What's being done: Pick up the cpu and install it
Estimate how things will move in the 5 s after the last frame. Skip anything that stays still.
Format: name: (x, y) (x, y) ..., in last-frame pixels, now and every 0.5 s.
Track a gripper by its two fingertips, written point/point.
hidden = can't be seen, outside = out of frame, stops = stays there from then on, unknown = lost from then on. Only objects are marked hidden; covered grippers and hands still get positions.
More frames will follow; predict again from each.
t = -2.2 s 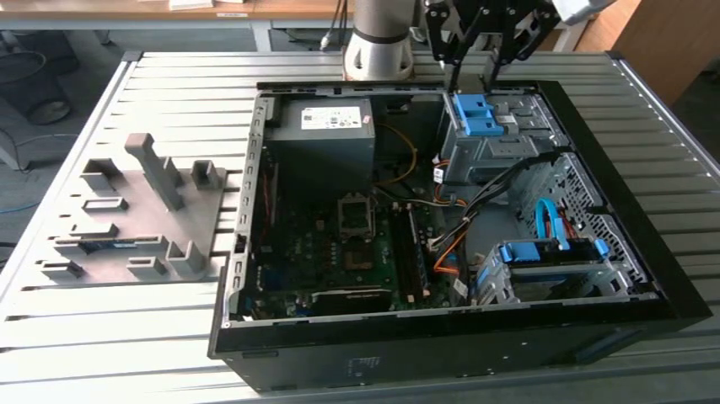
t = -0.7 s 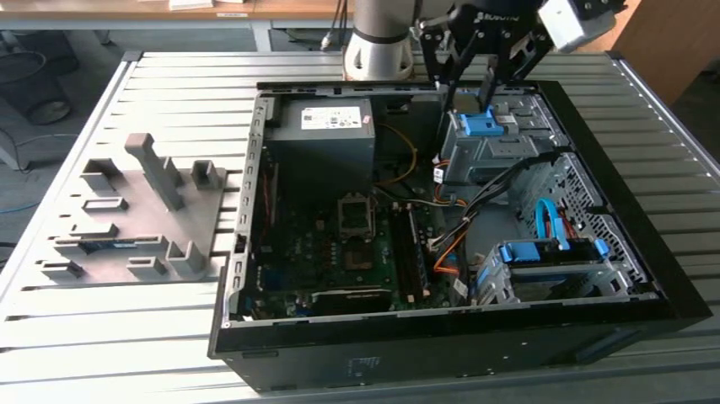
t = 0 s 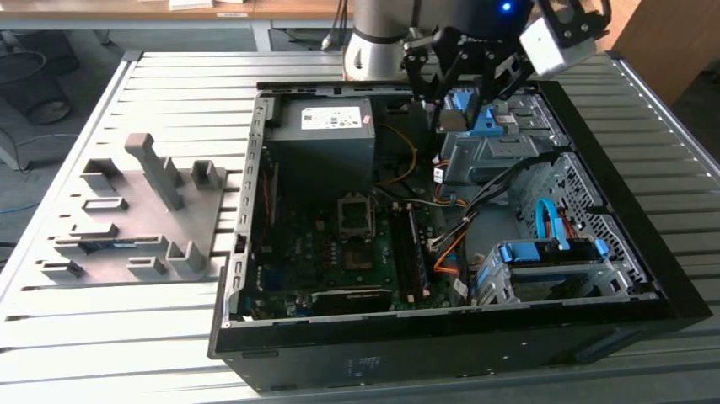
square silver CPU: (452, 120) (436, 129) (422, 137) (409, 146) (401, 156) (395, 166) (393, 175) (391, 183) (391, 190) (390, 195) (390, 201)
gripper: (467, 124)/(435, 125) (452, 133)/(420, 134) (438, 142)/(406, 143) (426, 150)/(394, 151) (417, 160)/(385, 161) (413, 170)/(381, 171) (410, 180)/(379, 181) (409, 187)/(378, 188) (408, 194)/(378, 195) (408, 199)/(378, 201) (407, 205)/(377, 206)

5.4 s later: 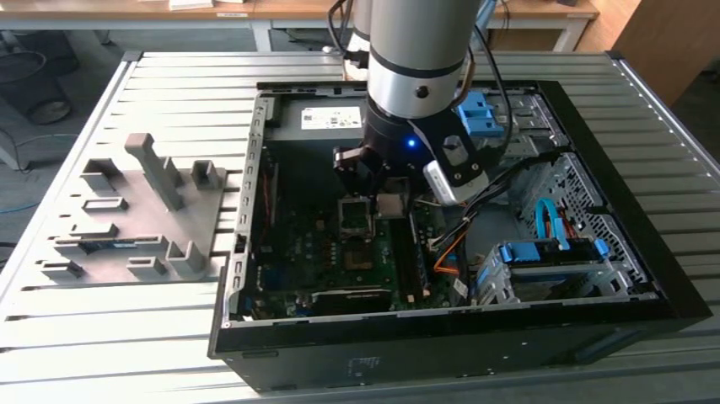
square silver CPU: (389, 205) (389, 206) (389, 206) (389, 206) (389, 206) (389, 208) (389, 211) (388, 215) (388, 219) (387, 222) (386, 225)
gripper: (407, 209)/(377, 210) (406, 209)/(377, 211) (406, 209)/(377, 211) (406, 209)/(377, 211) (406, 209)/(377, 211) (406, 209)/(377, 211) (406, 213)/(377, 215) (405, 219)/(376, 220) (404, 223)/(376, 224) (404, 226)/(375, 228) (403, 228)/(375, 230)

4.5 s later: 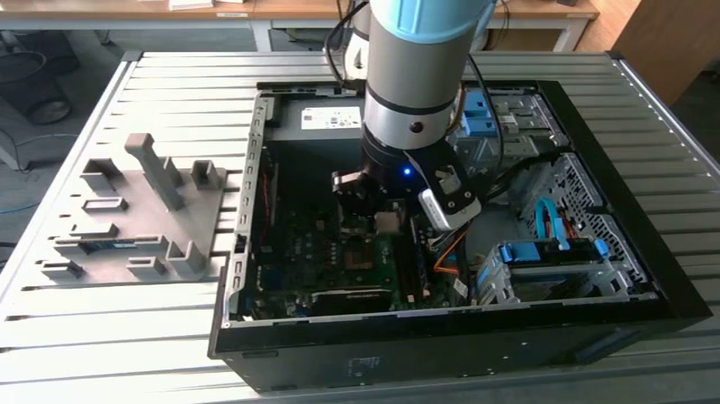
square silver CPU: (387, 222) (386, 225) (386, 227) (385, 229) (385, 231) (384, 233) (383, 236) (381, 238) (377, 241) (370, 243) (361, 245)
gripper: (404, 226)/(375, 228) (403, 228)/(375, 230) (403, 230)/(375, 232) (402, 232)/(375, 234) (402, 234)/(374, 236) (401, 236)/(374, 238) (400, 238)/(373, 240) (398, 240)/(371, 242) (396, 243)/(369, 245) (387, 245)/(361, 247) (379, 246)/(352, 248)

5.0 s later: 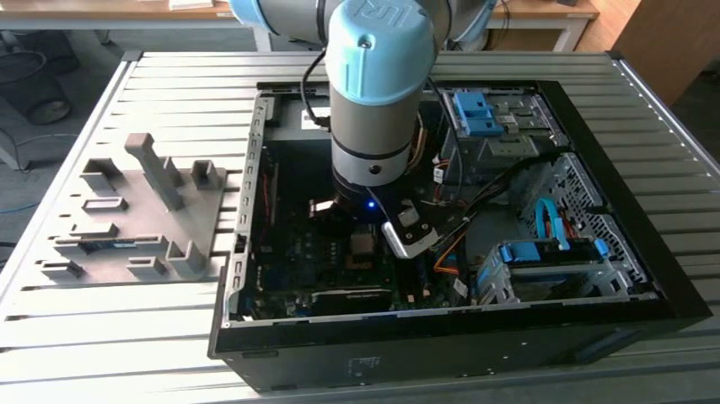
gripper: (379, 246)/(352, 248) (377, 251)/(350, 252) (376, 255)/(350, 257) (374, 257)/(348, 258) stops

